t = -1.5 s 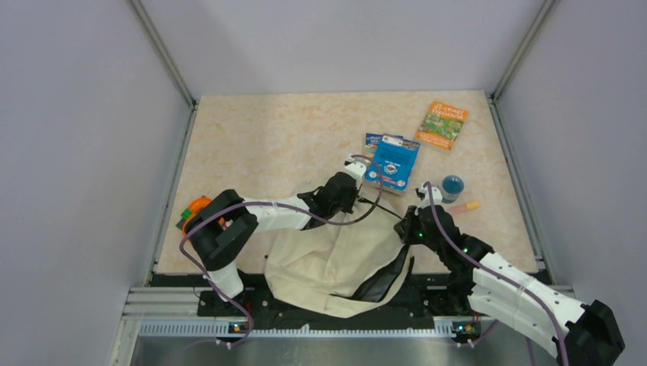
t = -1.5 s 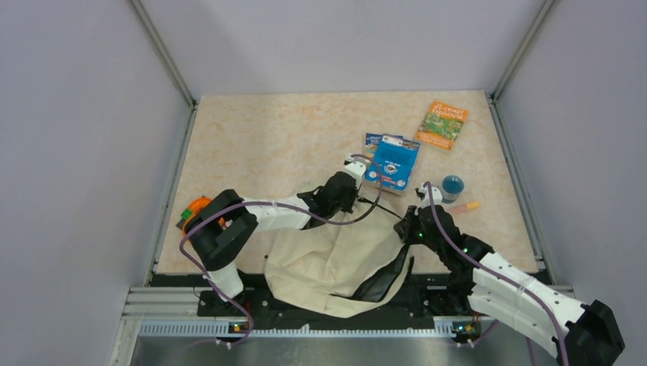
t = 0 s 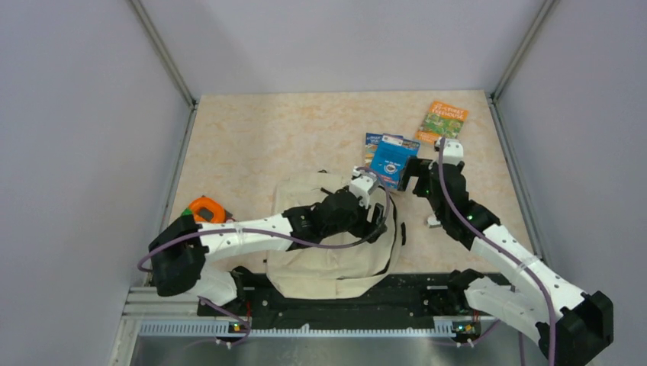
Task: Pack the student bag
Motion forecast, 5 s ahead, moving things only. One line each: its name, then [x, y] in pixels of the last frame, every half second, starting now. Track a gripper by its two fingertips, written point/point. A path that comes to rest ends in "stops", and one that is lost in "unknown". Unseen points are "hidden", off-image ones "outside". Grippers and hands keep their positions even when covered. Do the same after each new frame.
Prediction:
robot's left gripper: [367, 216]/[386, 228] [376, 232]/[398, 243] [368, 232]/[389, 244] [364, 229]/[379, 235] [373, 221]/[373, 221] [297, 200]/[297, 200] [281, 226]/[281, 226] [288, 235]/[301, 233] [273, 224]/[294, 221] [302, 190]/[324, 192] [319, 180]/[341, 182]
robot's right gripper: [402, 171]/[433, 174] [406, 186]/[437, 188] [407, 188]/[437, 191] [398, 198]/[426, 198] [396, 217]/[405, 217] [404, 219]/[405, 219] [403, 219]/[404, 219] [390, 209]/[413, 209] [393, 205]/[417, 205] [395, 186]/[422, 190] [404, 155]/[425, 165]

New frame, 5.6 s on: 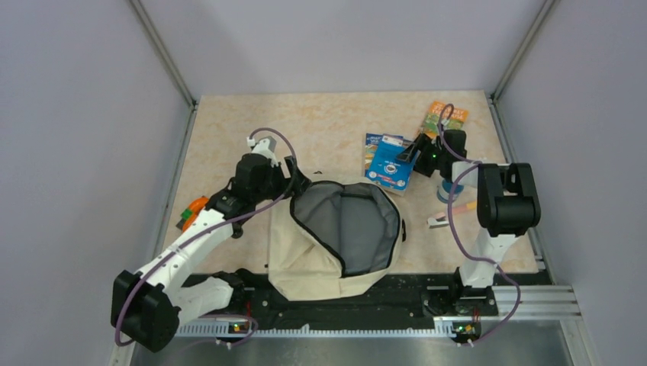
beige backpack with grey lining: [334, 238] [334, 238] [334, 238] [333, 237] [329, 237] [327, 235] [323, 234] [319, 234] stops
bright blue book: [392, 164] [401, 160] [410, 151] [385, 179] [369, 218] [353, 223] hidden hidden hidden hidden hidden
robot's left gripper: [289, 186]/[310, 182] [280, 198]/[301, 192] [284, 211]/[304, 204] [298, 210]/[298, 210] [297, 207]/[297, 207] [304, 203]/[304, 203] [307, 193]/[307, 193] [310, 192]/[310, 192] [309, 192]/[309, 192] [294, 190]/[294, 190] [276, 209]/[276, 209]
robot's right gripper: [397, 158]/[409, 166] [405, 155]/[407, 156] [423, 142]/[426, 143] [394, 164]/[398, 164] [370, 214]/[374, 215] [358, 210]/[361, 210] [339, 206]/[342, 206] [313, 216]/[316, 216] [300, 220]/[303, 220] [300, 217]/[314, 214] [319, 202]/[344, 194]

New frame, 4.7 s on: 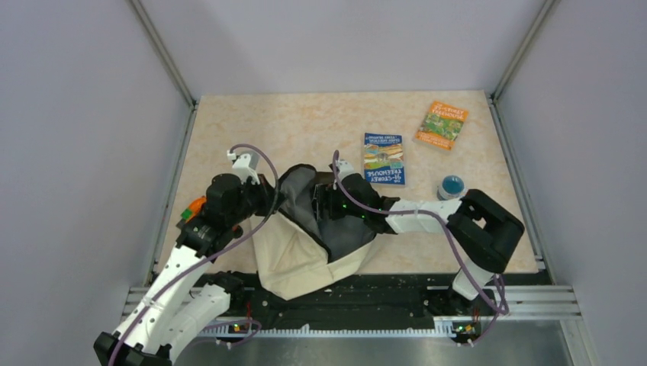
robot's left gripper: [286, 195]/[286, 195] [271, 220]/[271, 220] [246, 212]/[270, 203] [296, 147]/[318, 141] [347, 132]/[366, 126] [358, 152]/[377, 147] [365, 154]/[382, 150] [368, 157]/[383, 150] [375, 151]/[389, 144] [377, 150]/[390, 143] [381, 156]/[386, 154]
robot's right gripper: [305, 211]/[323, 206] [331, 191]/[357, 183] [381, 166]/[408, 167] [389, 163]/[415, 167] [388, 160]/[412, 165] [389, 158]/[410, 164] [387, 164]/[408, 170] stops

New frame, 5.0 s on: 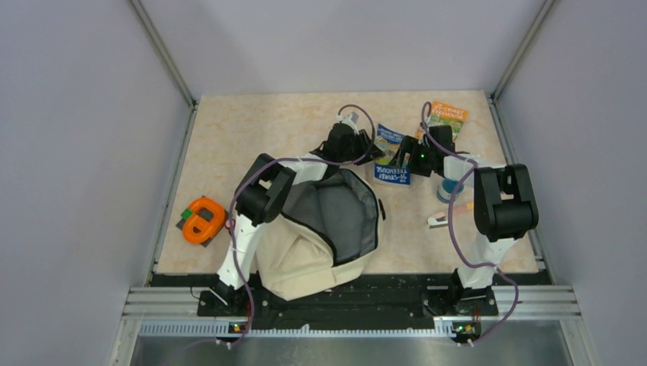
91-Storey Treehouse book: [393, 155] [394, 159] [384, 132] [382, 144] [383, 144] [387, 147] [393, 164] [369, 178] [352, 182] [337, 193] [323, 203]
robot's left gripper: [381, 156]/[385, 155] [384, 156]/[386, 155] [370, 133]/[371, 134] [367, 145]/[368, 145] [367, 145]/[368, 146] [328, 165]/[348, 167] [266, 203]/[293, 196] [281, 211]/[281, 211] [262, 212]/[262, 212] [257, 213]/[257, 213] [263, 209]/[263, 209]
robot's right gripper: [389, 165]/[407, 171] [397, 148]/[418, 155] [407, 131]/[421, 130] [389, 151]/[394, 143] [388, 146]/[389, 144] [395, 147]/[398, 147] [398, 166]/[402, 167] [371, 182]/[375, 182] [356, 184]/[360, 183] [345, 200]/[349, 200] [324, 202]/[328, 202]

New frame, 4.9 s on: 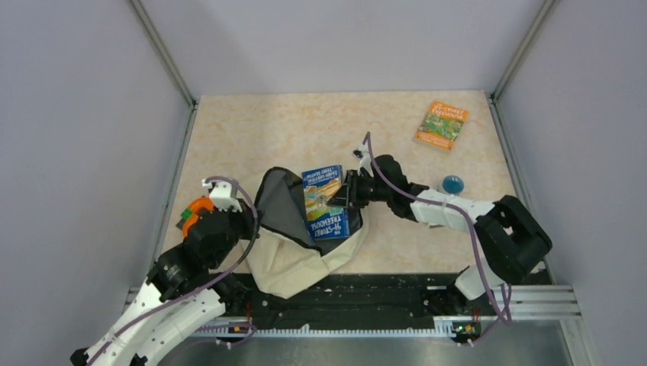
beige backpack with grey lining: [305, 234] [303, 233] [303, 233] [301, 232] [297, 232] [292, 233] [289, 233] [286, 234] [286, 233] [319, 233] [321, 233]
91-Storey Treehouse book: [326, 202] [314, 206] [313, 209] [307, 207] [305, 208] [305, 215] [304, 216] [302, 216] [321, 210] [359, 203] [356, 203]
robot's left gripper: [262, 210]/[262, 210] [267, 207]/[267, 207] [270, 206]/[270, 206] [272, 203]/[272, 203] [272, 203]/[272, 203] [273, 203]/[273, 203] [276, 203]/[276, 203] [279, 203]/[279, 203] [306, 196]/[306, 196] [343, 190]/[343, 190] [310, 203]/[310, 203]
robot's right gripper: [328, 203]/[332, 203] [316, 207]/[319, 207] [312, 210]/[316, 210] [301, 206]/[304, 206] [301, 208]/[304, 209] [304, 216]/[308, 215] [296, 211]/[299, 212] [298, 219]/[301, 219] [318, 208]/[322, 208] [367, 202]/[373, 202] [365, 192]/[369, 193]

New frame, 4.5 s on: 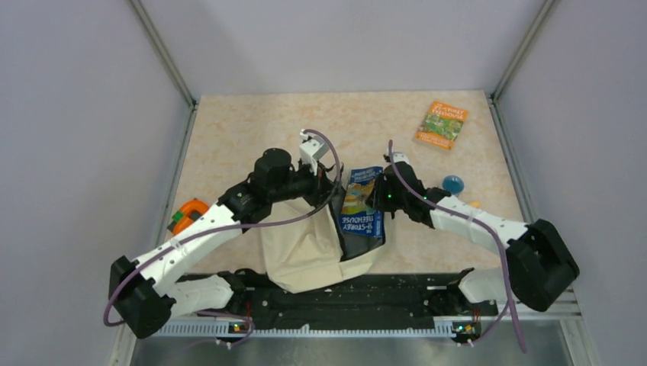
91-Storey Treehouse book: [362, 202] [355, 203] [349, 204] [342, 206] [333, 226] [316, 223] hidden hidden hidden hidden hidden
robot's left gripper: [340, 190]/[340, 190] [309, 205]/[309, 205] [301, 203]/[301, 203] [301, 204]/[301, 204] [303, 200]/[303, 200] [304, 199]/[304, 199] [310, 198]/[310, 198] [302, 195]/[302, 195] [282, 204]/[282, 204] [262, 215]/[283, 210] [270, 165]/[299, 162]
robot's right gripper: [369, 201]/[375, 201] [365, 193]/[369, 193] [358, 199]/[362, 200] [343, 206]/[346, 207] [333, 225]/[336, 226] [312, 225]/[316, 226] [295, 220]/[300, 220] [306, 213]/[326, 212] [334, 198]/[358, 193] [398, 154]/[426, 159] [439, 146]/[461, 158]

